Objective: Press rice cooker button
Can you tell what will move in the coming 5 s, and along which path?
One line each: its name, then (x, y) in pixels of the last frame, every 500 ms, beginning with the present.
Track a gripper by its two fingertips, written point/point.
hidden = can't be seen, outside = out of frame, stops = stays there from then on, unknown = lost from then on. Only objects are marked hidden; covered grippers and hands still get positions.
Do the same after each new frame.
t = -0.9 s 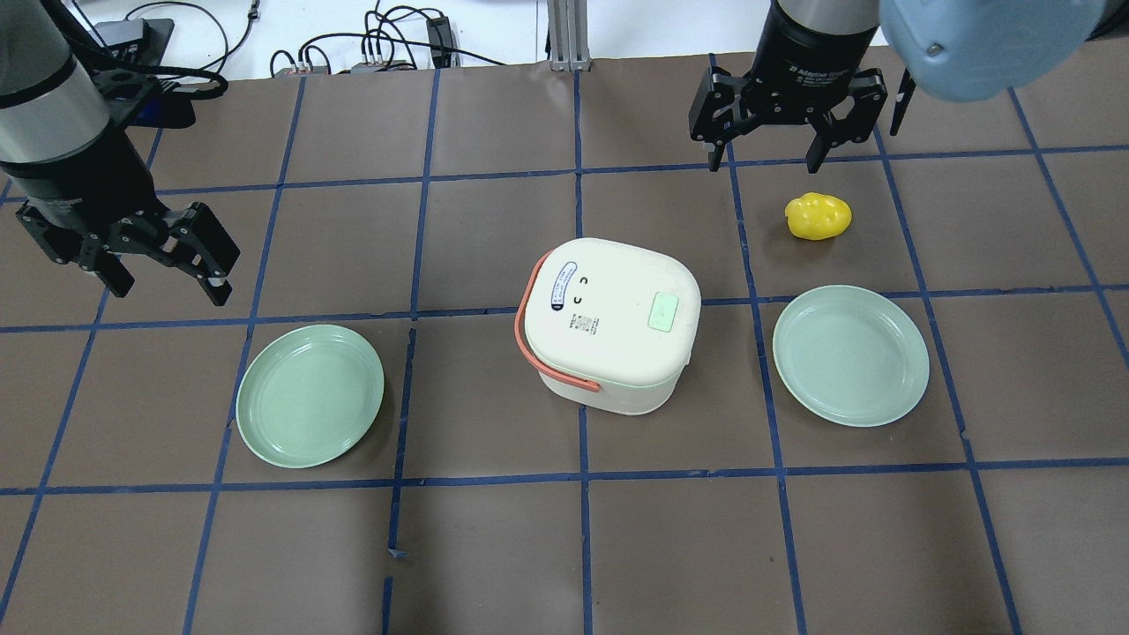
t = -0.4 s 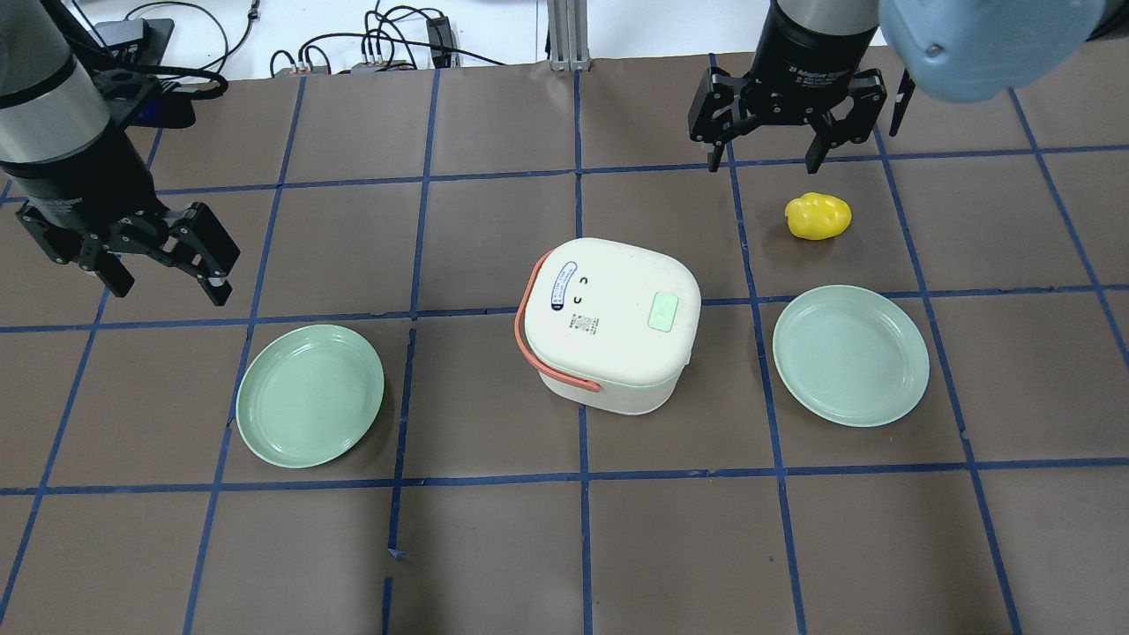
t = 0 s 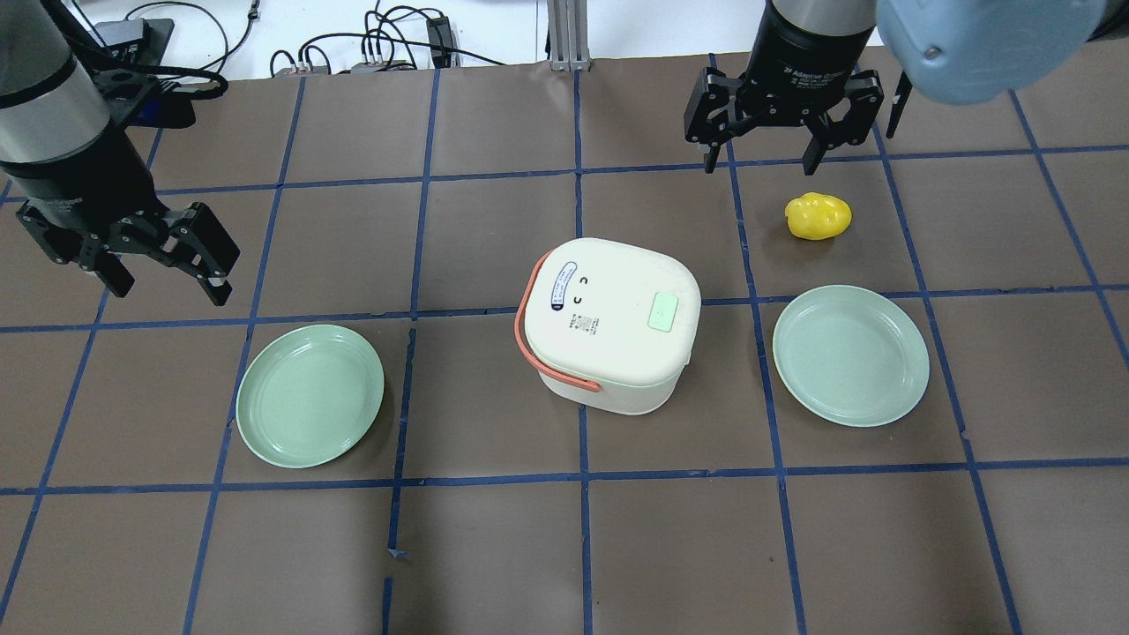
robot's right gripper: (711, 165)/(802, 169) (667, 199)/(756, 207) (647, 261)/(719, 268) (666, 296)/(674, 297) (667, 303)/(671, 303) (667, 312)/(671, 312) (665, 316)/(669, 317) (661, 319)/(665, 319) (660, 319)/(664, 319) (659, 316)/(663, 317) (661, 307)/(669, 308)

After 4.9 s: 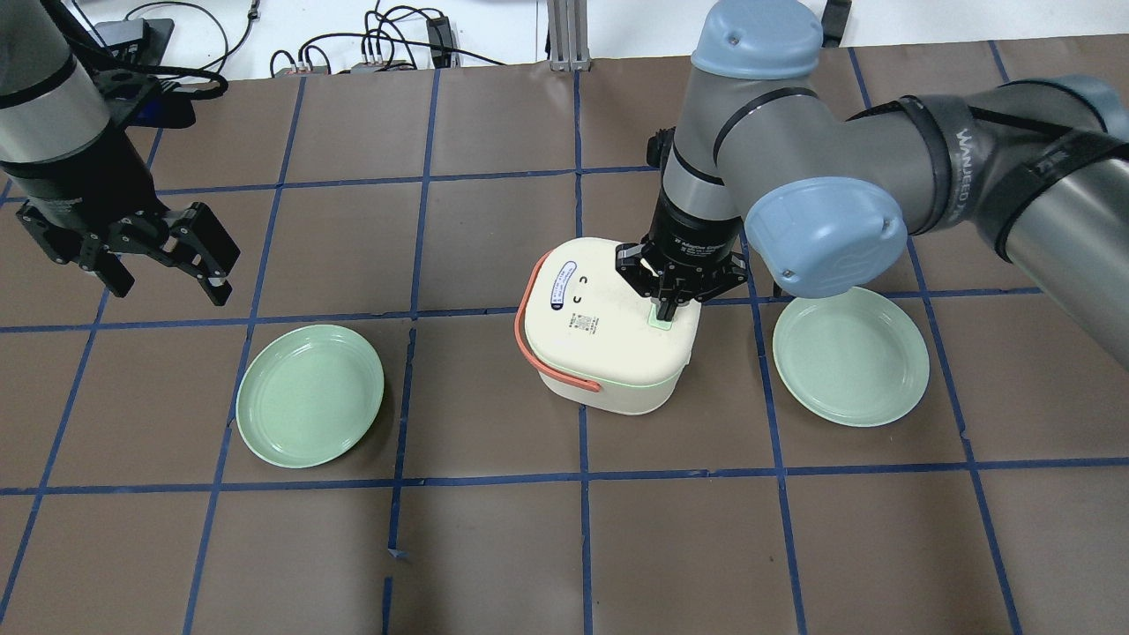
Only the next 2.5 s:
white rice cooker lid: (612, 310) (586, 288) (560, 266) (538, 247) stops
robot's right gripper: (660, 312)/(665, 313) (666, 227)/(693, 230) (709, 141)/(772, 149) (713, 140)/(796, 150) (718, 148)/(808, 159) (725, 165)/(816, 176)

